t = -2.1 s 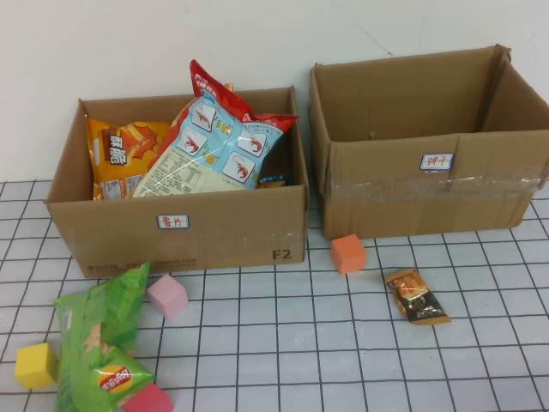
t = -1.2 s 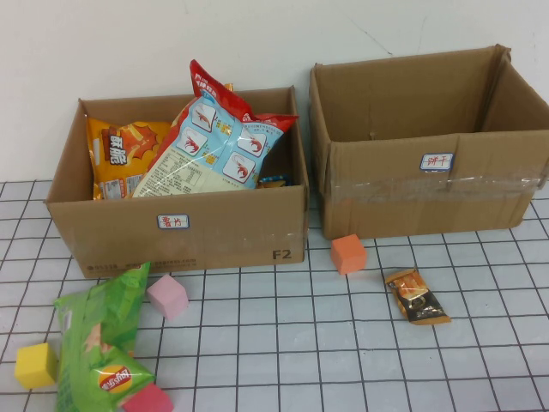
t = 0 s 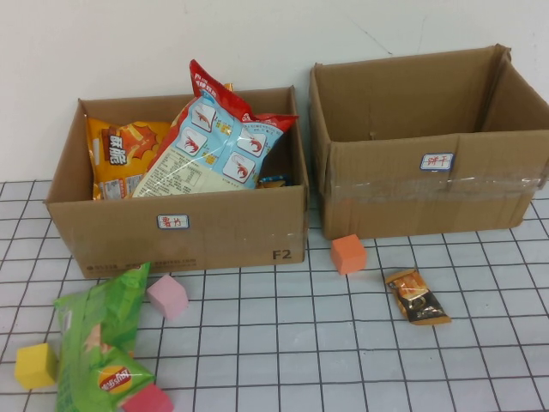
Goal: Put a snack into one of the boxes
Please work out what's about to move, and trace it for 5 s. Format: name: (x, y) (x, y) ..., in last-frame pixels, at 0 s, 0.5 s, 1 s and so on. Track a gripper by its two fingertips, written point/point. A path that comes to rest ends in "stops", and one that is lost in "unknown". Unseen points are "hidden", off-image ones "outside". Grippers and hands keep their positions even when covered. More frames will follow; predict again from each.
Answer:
green Lay's chip bag: (99, 345) (99, 345) (99, 345) (99, 346) (96, 348) (96, 268) (114, 189) (143, 147) (138, 142) stops
blue and red shrimp chip bag: (211, 149) (211, 149) (211, 149) (211, 149) (211, 149) (211, 149) (215, 150) (221, 150) stops
robot's left gripper: outside outside (31, 349)/(34, 348) (76, 319)/(117, 319) (81, 343)/(104, 346) (93, 294)/(114, 297) (100, 74)/(119, 87) (152, 139)/(167, 157) (101, 58)/(144, 95) (53, 6)/(56, 7) (44, 176)/(45, 176)
robot's right gripper: outside outside outside outside outside outside outside outside outside outside (446, 307)/(475, 278)

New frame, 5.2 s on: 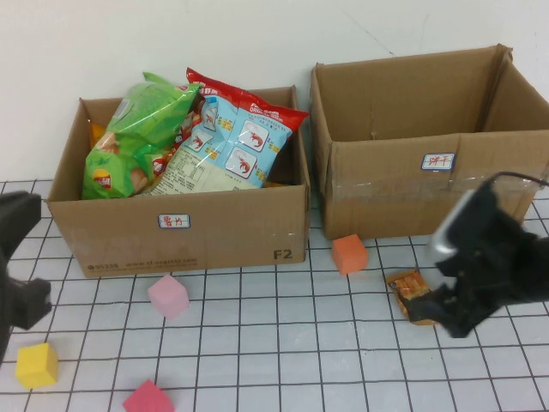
small orange and black snack packet: (417, 297) (427, 230) (438, 162) (446, 108) hidden hidden hidden hidden hidden hidden hidden
robot's left gripper: (37, 209)/(37, 209) (50, 236)/(50, 236) (51, 236)/(51, 236) (52, 242)/(52, 242) (31, 251)/(31, 251) outside outside outside outside outside outside
robot's right gripper: (408, 309)/(431, 275) (391, 316)/(410, 292) (380, 299)/(386, 289) (459, 50)/(475, 39) (389, 49)/(430, 33) (447, 142)/(448, 141) outside outside outside stops

